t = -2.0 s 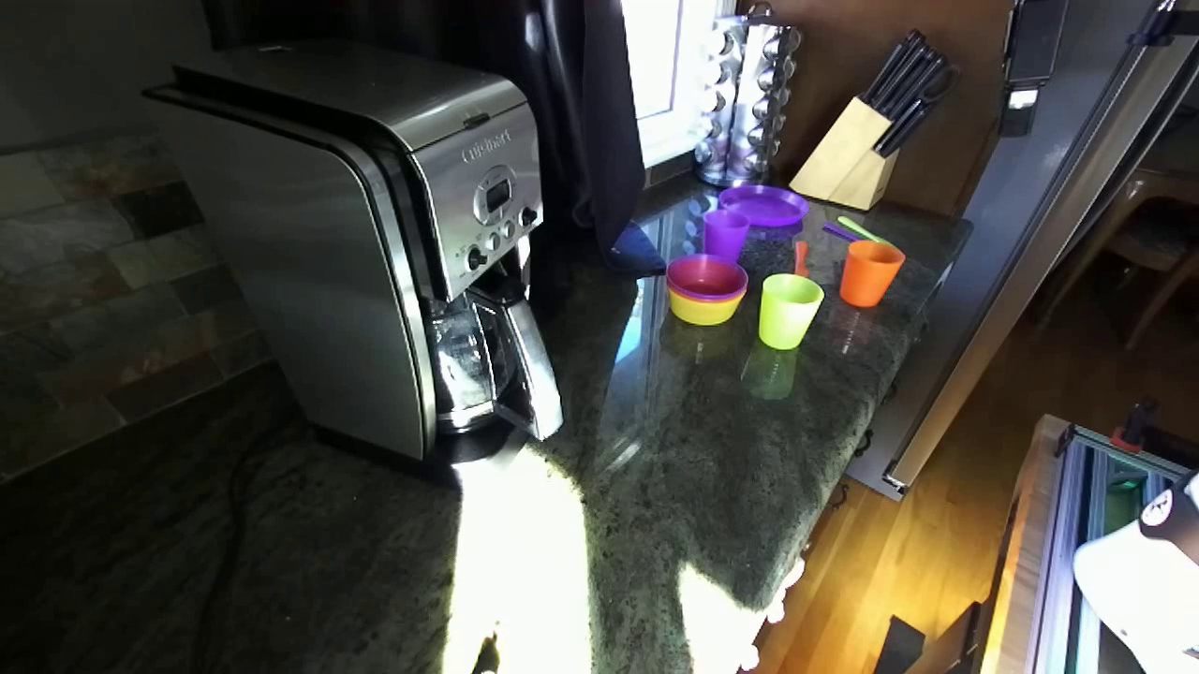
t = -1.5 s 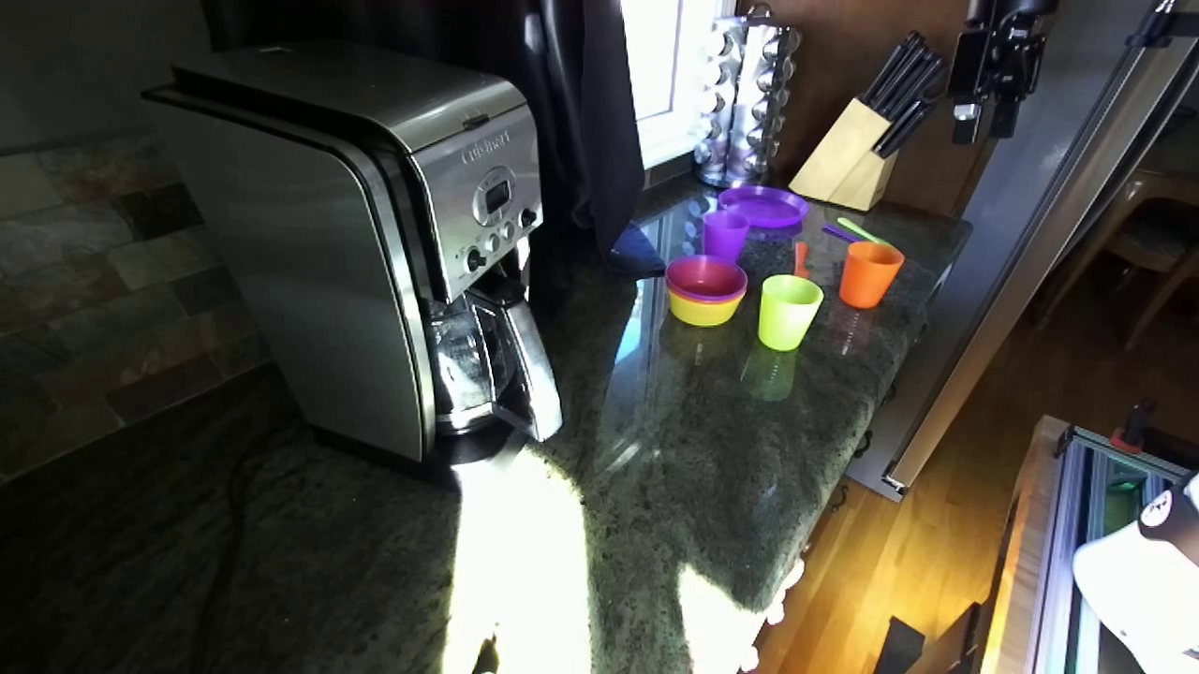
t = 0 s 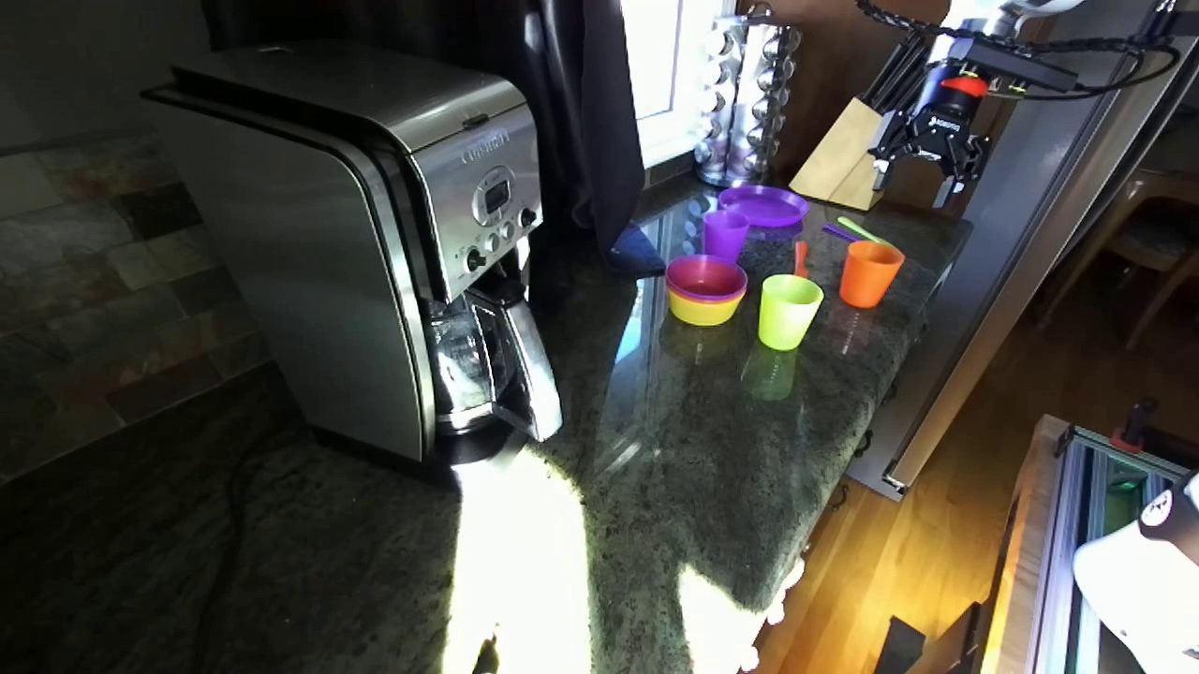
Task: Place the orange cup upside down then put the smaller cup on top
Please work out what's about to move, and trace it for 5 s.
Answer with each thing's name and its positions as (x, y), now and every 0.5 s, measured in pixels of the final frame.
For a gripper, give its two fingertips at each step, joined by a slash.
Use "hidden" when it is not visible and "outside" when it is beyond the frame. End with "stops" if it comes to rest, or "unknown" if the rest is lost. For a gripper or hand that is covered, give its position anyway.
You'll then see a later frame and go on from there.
orange plastic cup: (869, 273) (869, 273) (869, 273) (869, 273) (869, 273) (869, 273) (869, 274) (869, 275) (858, 264) (846, 251) (854, 251)
gripper: (938, 208)/(882, 193) (926, 234)/(870, 219) (898, 251)/(845, 231) (891, 261)/(836, 245) (911, 269)/(851, 261) (904, 281)/(845, 274) (902, 287)/(845, 281) (885, 297)/(842, 292) (873, 285)/(833, 278) (853, 266)/(817, 255) (869, 267)/(831, 257)

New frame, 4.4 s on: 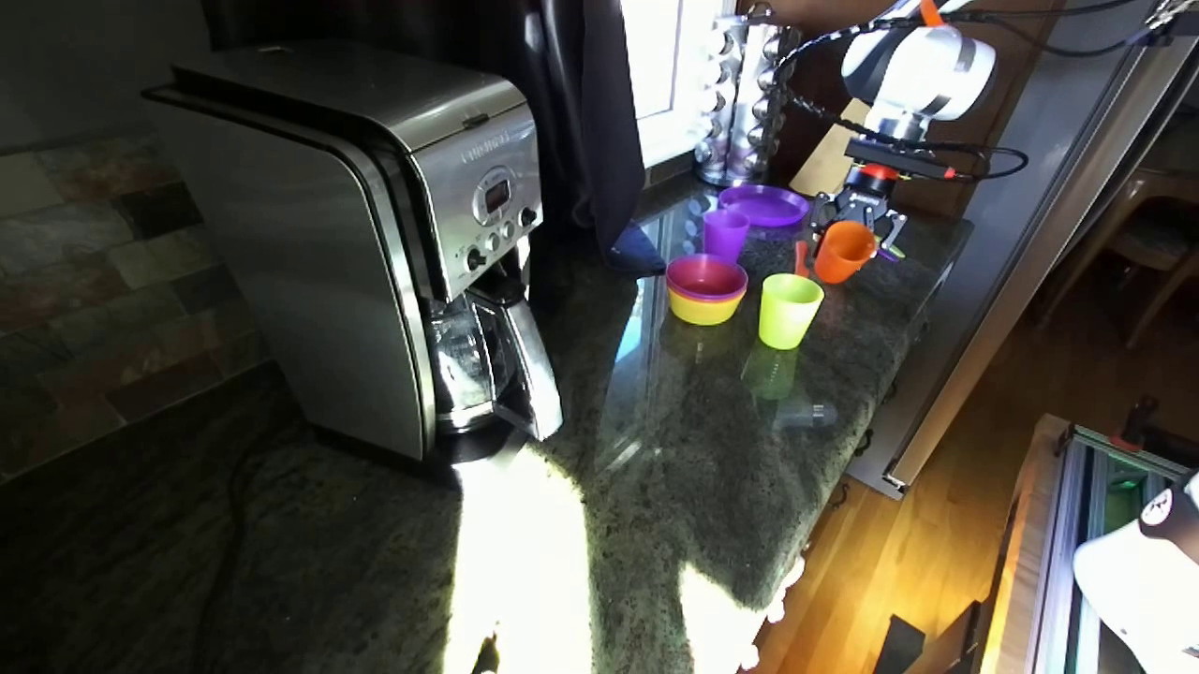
orange plastic cup: (845, 251) (852, 251) (867, 255) (861, 277) (858, 283) (862, 285) (852, 282) (842, 276) (836, 272) (831, 270) (826, 271)
gripper: (855, 270)/(818, 259) (864, 265)/(826, 255) (888, 268)/(848, 260) (898, 269)/(843, 258) (904, 276)/(847, 263) (907, 278)/(850, 266) (884, 289)/(830, 274) (882, 285)/(828, 266) (874, 279)/(825, 259) (868, 277)/(821, 256) (859, 279)/(825, 264)

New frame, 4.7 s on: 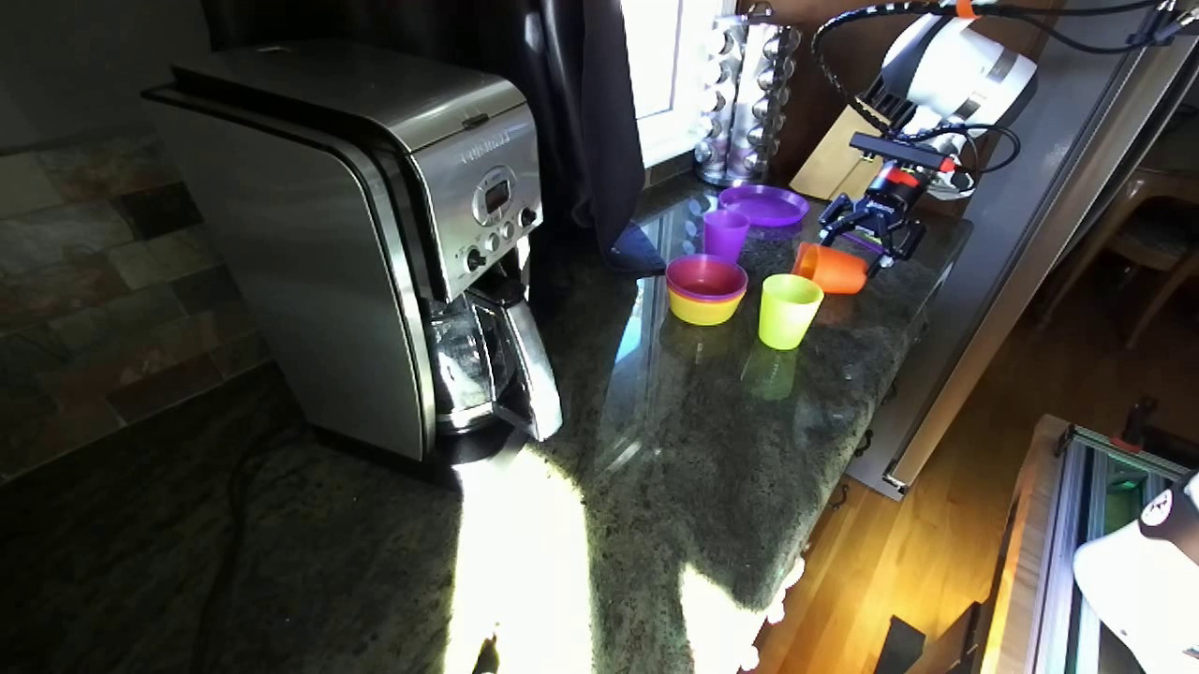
orange plastic cup: (830, 270) (822, 272) (817, 274) (815, 275) (815, 275) (817, 274) (824, 270) (843, 266) (858, 257) (869, 245) (877, 243)
gripper: (868, 277)/(821, 257) (856, 277)/(826, 264) (863, 277)/(825, 260) (867, 278)/(819, 258) (857, 282)/(809, 263) (844, 285)/(810, 271) (857, 274)/(821, 262) (875, 261)/(836, 249) (886, 250)/(846, 239) (900, 231)/(859, 222) (906, 229)/(865, 222)

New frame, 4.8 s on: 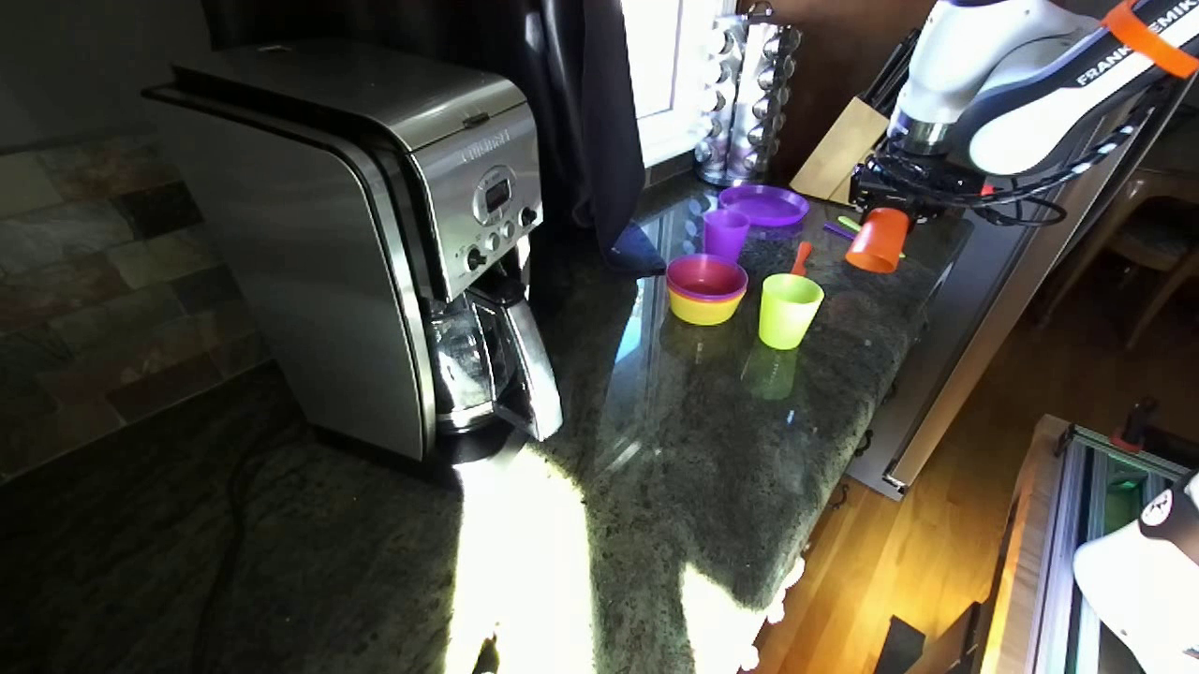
orange plastic cup: (877, 241) (877, 246) (877, 251) (875, 270) stops
gripper: (905, 228)/(863, 221) (905, 230)/(864, 224) (904, 235)/(862, 231) (905, 241)/(846, 236) (897, 231)/(839, 224) (889, 201)/(829, 197) (890, 180)/(832, 178) (864, 216)/(808, 211) (849, 234)/(796, 226) (847, 251)/(795, 241) (834, 258)/(789, 249)

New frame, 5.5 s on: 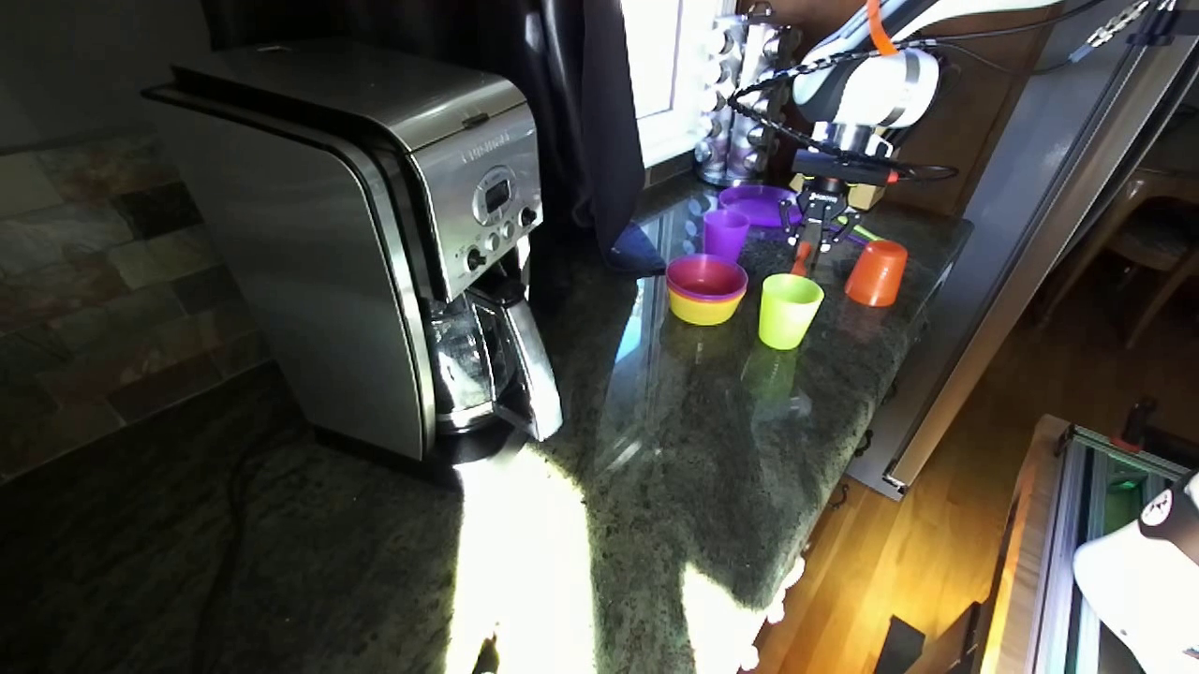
small orange plastic utensil: (800, 260) (803, 258) (804, 258) (805, 258) (806, 258) (817, 236) (842, 210) (868, 201) (880, 212) (888, 227) (890, 229)
gripper: (815, 262)/(794, 258) (809, 261)/(800, 259) (813, 261)/(793, 258) (812, 261)/(796, 258) (810, 261)/(801, 259) (822, 237)/(813, 235) (843, 203)/(833, 201) (878, 198)/(866, 196) (887, 207)/(876, 204) (894, 225)/(883, 222) (896, 226)/(885, 223)

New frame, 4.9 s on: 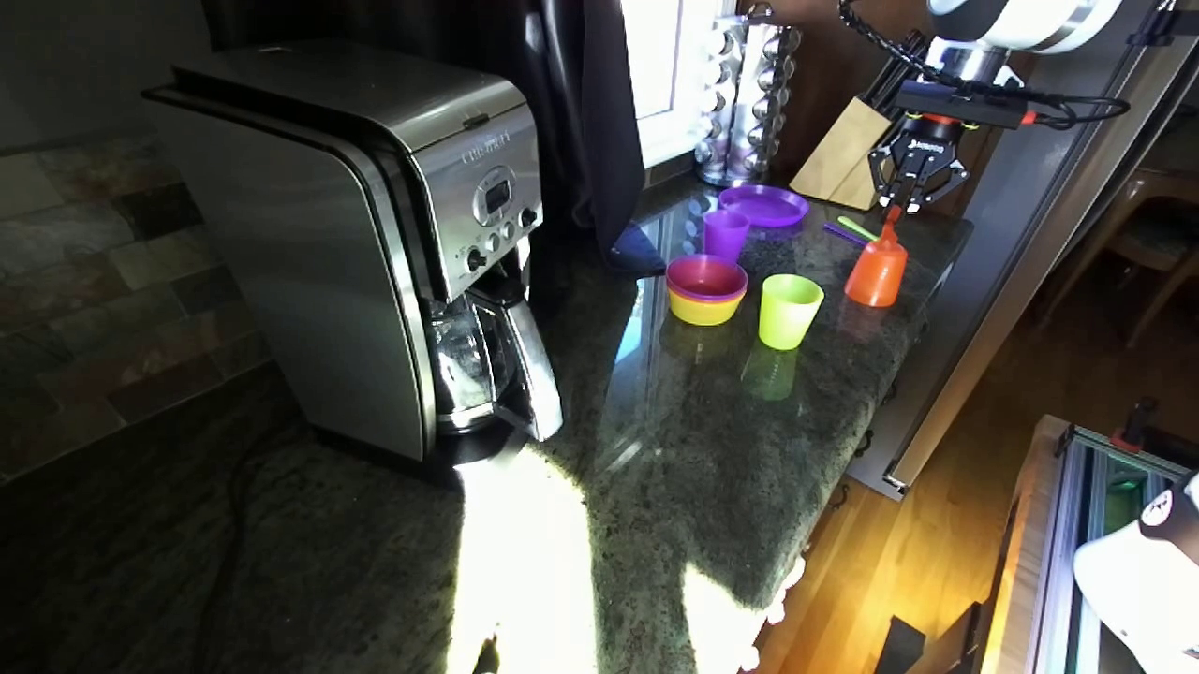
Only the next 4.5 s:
gripper: (896, 226)/(885, 223) (897, 229)/(886, 226) (897, 236)/(886, 233) (896, 241)/(885, 239) (895, 242)/(884, 240) (894, 243)/(883, 241) (903, 243)/(873, 236) (921, 235)/(861, 223) (957, 218)/(890, 213) (972, 189)/(914, 191)

